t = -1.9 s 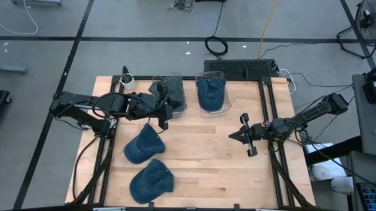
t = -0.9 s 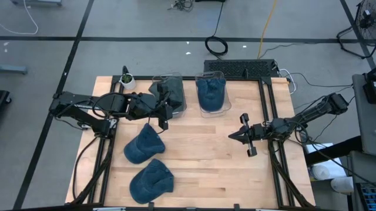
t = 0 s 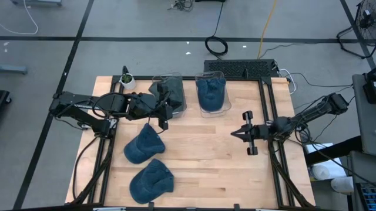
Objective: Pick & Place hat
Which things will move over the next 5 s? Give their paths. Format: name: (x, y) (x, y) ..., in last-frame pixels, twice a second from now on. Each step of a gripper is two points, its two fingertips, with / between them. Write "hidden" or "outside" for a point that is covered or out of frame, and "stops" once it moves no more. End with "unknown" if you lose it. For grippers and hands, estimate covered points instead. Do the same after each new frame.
robot's left gripper: (182, 102)/(182, 104) (182, 102)/(182, 104) (182, 102)/(182, 104) (182, 101)/(182, 103) (188, 101)/(188, 103) (188, 123)/(188, 125) (151, 122)/(152, 124) (135, 137)/(139, 147) (140, 141)/(143, 151) (143, 143)/(143, 150) (145, 145)/(145, 150)
robot's right gripper: (231, 134)/(231, 134) (232, 133)/(232, 133) (234, 132)/(234, 132) (232, 129)/(232, 129) (232, 124)/(233, 118) stops

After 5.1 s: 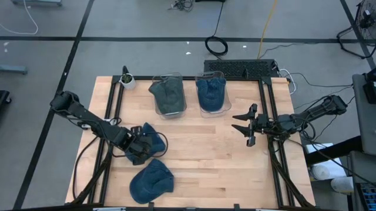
blue baseball cap: (145, 145) (145, 145) (145, 146) (156, 139) (175, 124) (177, 114) (179, 109) (185, 105) (196, 96) (199, 91) (197, 87)
robot's left gripper: (145, 145)/(145, 150) (146, 145)/(146, 151) (148, 149)/(148, 149) (157, 147)/(157, 147) (175, 126)/(175, 127) (179, 113)/(179, 113) (180, 109)/(180, 109) (187, 106)/(187, 106) (198, 94)/(198, 94) (202, 92)/(202, 92) (200, 87)/(200, 87)

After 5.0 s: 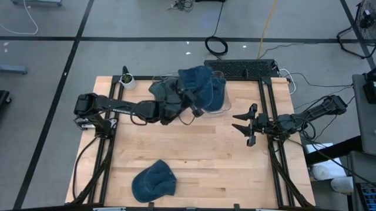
blue baseball cap: (197, 87) (210, 86) (211, 88) stops
robot's left gripper: (200, 87)/(200, 87) (214, 85)/(214, 85) (219, 86)/(219, 86) (218, 89)/(218, 89) (217, 91)/(217, 91) (215, 89)/(216, 91) (214, 87)/(217, 92) (215, 95)/(215, 95) (209, 96)/(209, 96) (215, 94)/(216, 96) (211, 100)/(211, 102)

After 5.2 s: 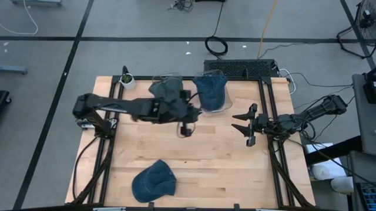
blue baseball cap: (154, 182) (154, 182) (154, 182) (154, 182) (154, 182) (154, 182) (155, 181) (156, 180) (156, 178) (163, 176) (181, 158)
robot's left gripper: (203, 109)/(203, 111) (183, 124)/(183, 126) (168, 141)/(167, 152) (149, 157)/(152, 169) (148, 170)/(153, 179) (146, 170)/(151, 179) (150, 171)/(154, 180) (153, 169)/(157, 178) (155, 168)/(157, 172) (162, 168)/(162, 168) (180, 151)/(180, 151)

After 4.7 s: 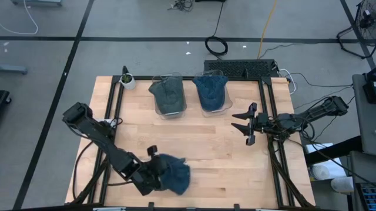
blue baseball cap: (170, 174) (187, 147) (193, 135) (193, 135) (193, 135) (193, 135) (200, 134) (220, 108) (220, 108) (215, 104) (214, 92)
robot's left gripper: (171, 167)/(171, 167) (186, 143)/(186, 143) (192, 130)/(192, 130) (193, 130)/(193, 130) (193, 130)/(193, 130) (193, 130)/(193, 130) (194, 131)/(195, 132) (195, 131)/(198, 137) stops
robot's right gripper: (231, 123)/(232, 116) (228, 130)/(228, 124) (219, 137)/(218, 130) (215, 140)/(214, 129) (204, 144)/(204, 133) (202, 142)/(202, 134) (208, 139)/(208, 139) (222, 109)/(222, 108) (215, 105)/(215, 105) (215, 90)/(215, 90) (219, 74)/(219, 74)

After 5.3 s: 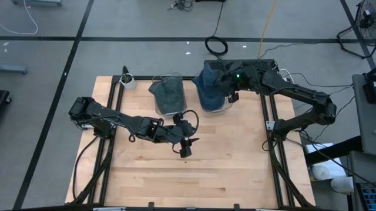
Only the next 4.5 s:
robot's right gripper: (217, 81)/(217, 81) (220, 93)/(220, 93) (223, 95)/(223, 95) (223, 98)/(223, 98) (221, 103)/(221, 103) (210, 94)/(210, 94) (212, 94)/(212, 92) (211, 81)/(214, 73) (211, 83)/(215, 75) (209, 77)/(214, 69)

